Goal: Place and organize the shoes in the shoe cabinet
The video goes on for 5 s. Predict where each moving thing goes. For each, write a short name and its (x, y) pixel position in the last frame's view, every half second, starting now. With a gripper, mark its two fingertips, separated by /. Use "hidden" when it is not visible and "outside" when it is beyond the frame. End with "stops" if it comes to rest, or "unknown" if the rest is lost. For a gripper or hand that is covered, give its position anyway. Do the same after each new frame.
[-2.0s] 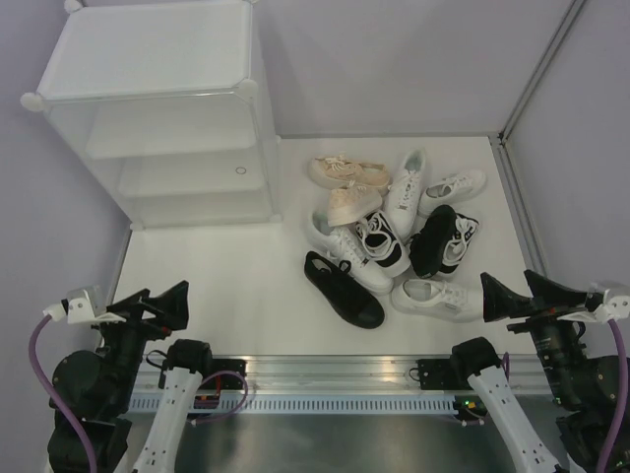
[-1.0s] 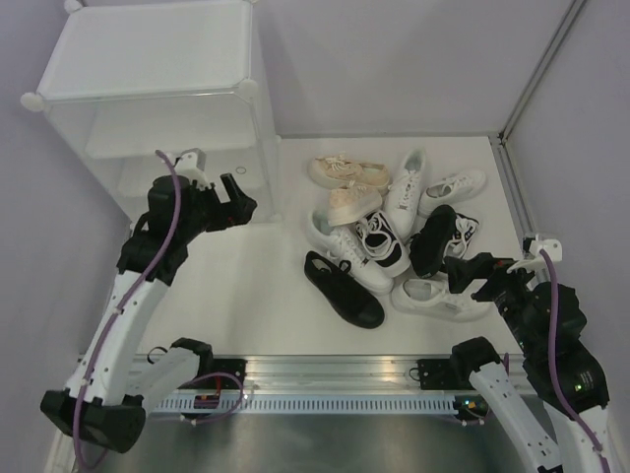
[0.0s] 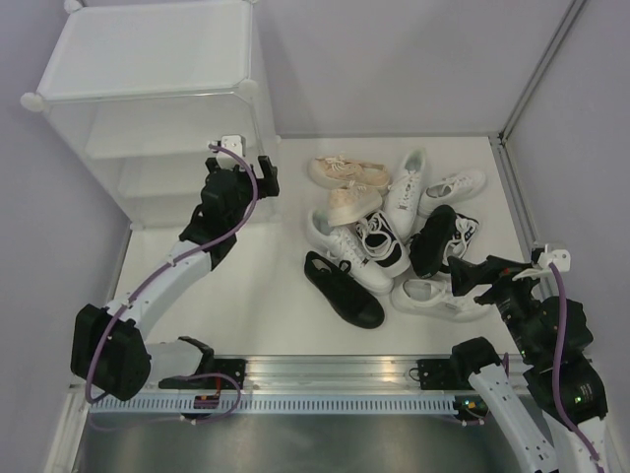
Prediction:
robot's left gripper: (242, 168)/(275, 167) (242, 170)/(275, 168) (246, 166)/(279, 165) (250, 168)/(280, 168) (247, 169)/(279, 170) (241, 171)/(273, 171) (242, 167)/(275, 167) (247, 165)/(280, 166) (254, 162)/(283, 165) (230, 163)/(260, 160) (210, 108)/(244, 89)

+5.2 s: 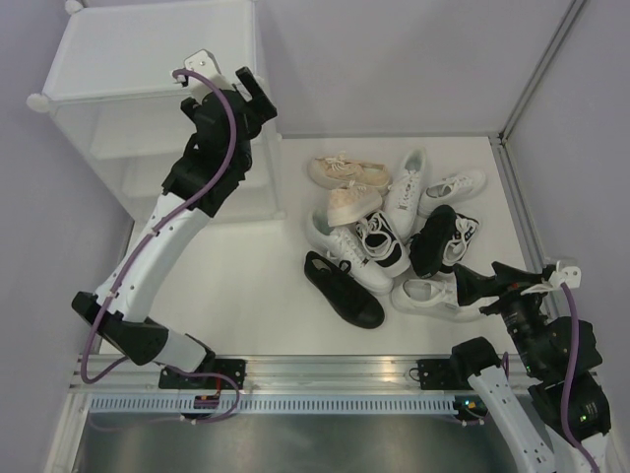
white shoe cabinet: (169, 110) (168, 110) (167, 110) (166, 110) (153, 119) (149, 123) (158, 117) stops
translucent cabinet door: (176, 154) (175, 154) (174, 154) (173, 155) (156, 165) (152, 171) (162, 162) (164, 162) (163, 170) (161, 175) (160, 175)
robot's left gripper: (223, 108)/(258, 89) (217, 108)/(244, 92) (219, 108)/(246, 92) (227, 103)/(239, 95) (204, 116)/(215, 109) (202, 115)/(203, 115) (225, 90)/(225, 90) (214, 105)/(226, 100) (205, 111)/(220, 105) (158, 148)/(197, 133) (245, 158)/(283, 153)

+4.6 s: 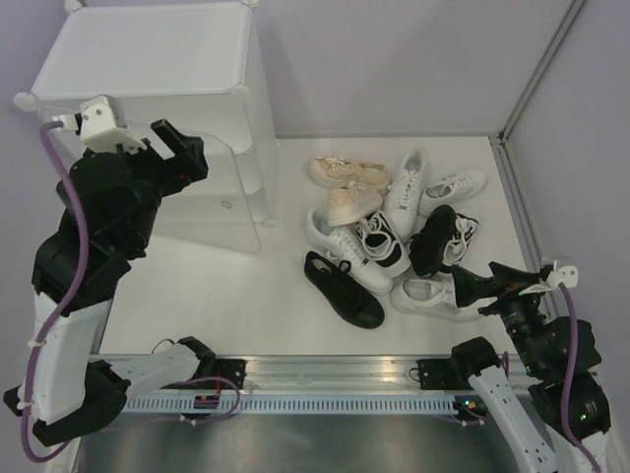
white shoe cabinet: (160, 115) (160, 115) (158, 116) (146, 122) (156, 117) (166, 112) (174, 108) stops
translucent cabinet door: (160, 175) (160, 175) (156, 179) (138, 195) (150, 186) (164, 177) (174, 171) (169, 178) (156, 192) (136, 209) (115, 225)
robot's left gripper: (160, 153)/(202, 138) (280, 170)/(321, 170) (253, 176)/(295, 169) (215, 195)/(254, 182) (227, 181)/(261, 172) (241, 133)/(268, 127) (264, 102)/(293, 98) (242, 139)/(277, 134) (210, 172)/(246, 165) (164, 191)/(204, 175) (122, 208)/(162, 183)
robot's right gripper: (454, 264)/(489, 261) (450, 262)/(485, 259) (450, 262)/(485, 260) (449, 263)/(484, 260) (448, 263)/(483, 260) (448, 264)/(483, 261) (448, 264)/(482, 261) (446, 265)/(480, 261) (445, 265)/(480, 261) (444, 266)/(478, 262) (440, 266)/(473, 261)

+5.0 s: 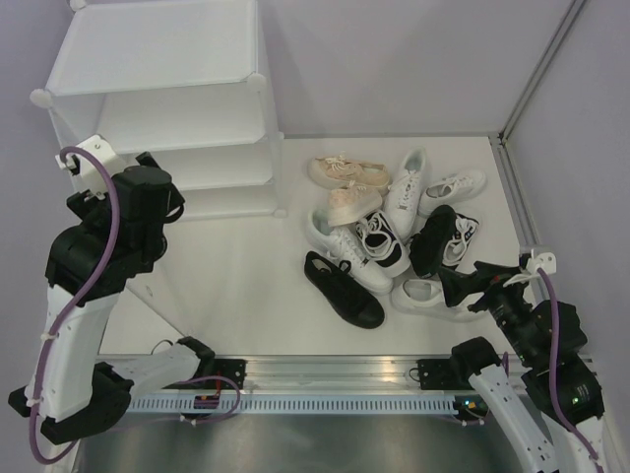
translucent cabinet door: (113, 227) (101, 235) (95, 238) (94, 239) (76, 245) (69, 244) (66, 243) (60, 238) stops
robot's left gripper: (117, 211)/(158, 185) (78, 228)/(120, 195) (108, 229)/(152, 207) (81, 241)/(124, 216) (42, 253)/(83, 222) (60, 228)/(104, 199) (170, 207)/(207, 204) (240, 247)/(268, 251) (243, 266)/(272, 269) (231, 258)/(262, 260) (230, 258)/(261, 259)
robot's right gripper: (439, 266)/(473, 261) (436, 266)/(470, 261) (434, 268)/(468, 261) (433, 268)/(466, 261) (426, 268)/(459, 261) (417, 265)/(449, 258) (400, 246)/(434, 246) (379, 218)/(411, 221) (345, 170)/(376, 179) (367, 214)/(383, 218) (379, 224)/(384, 224)

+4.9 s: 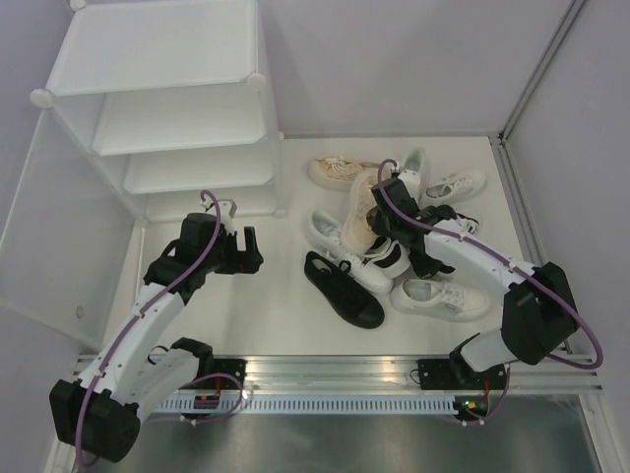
beige lace-up sneaker: (362, 211) (368, 214) (367, 218) (366, 218) (365, 220) (356, 229) (352, 237) (356, 242) (357, 242) (352, 239) (331, 233)
robot's left gripper: (230, 258)/(261, 259) (230, 258)/(261, 259) (228, 258)/(260, 260) (227, 259)/(259, 260) (227, 259)/(259, 260) (233, 259)/(264, 256) (280, 272)/(310, 272) (311, 245)/(338, 243) (326, 258)/(347, 259) (335, 260)/(335, 260) (313, 256)/(313, 256)
robot's right gripper: (378, 224)/(383, 225) (392, 218)/(394, 219) (382, 222)/(382, 222) (372, 217)/(379, 219) (382, 215)/(382, 215) (354, 232)/(354, 232) (362, 239)/(362, 239) (364, 245)/(365, 245) (362, 246)/(365, 246) (361, 247)/(370, 249) (368, 235)/(401, 236)

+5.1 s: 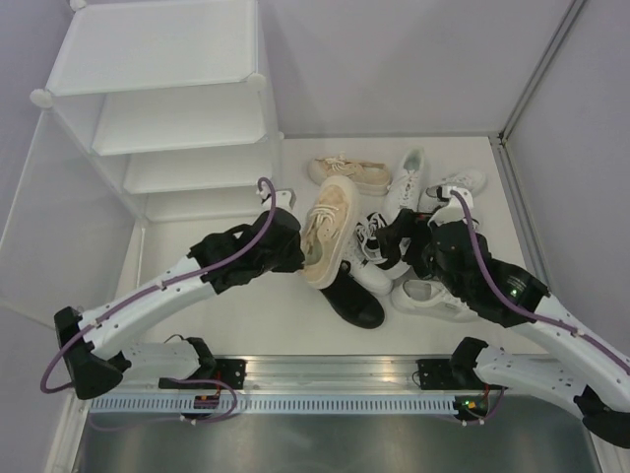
beige lace-up sneaker: (328, 232) (271, 206) (229, 152) (223, 138) (225, 136) (228, 134) (229, 133) (229, 131) (230, 128) stops
robot's left gripper: (303, 256)/(303, 256) (218, 243)/(218, 243) (192, 171)/(192, 171) (202, 147)/(202, 147) (206, 123)/(208, 122) (182, 125)/(218, 107) (186, 167)/(225, 162) (196, 166)/(234, 163) (208, 159)/(235, 158) (210, 158)/(237, 155) (212, 157)/(238, 154)
robot's right gripper: (378, 230)/(411, 232) (401, 228)/(439, 230) (404, 227)/(442, 229) (405, 230)/(443, 231) (404, 235)/(441, 235) (407, 238)/(444, 239) (404, 242)/(441, 243) (401, 245)/(438, 245) (378, 239)/(412, 236) (298, 199)/(323, 190) (264, 174)/(280, 167)

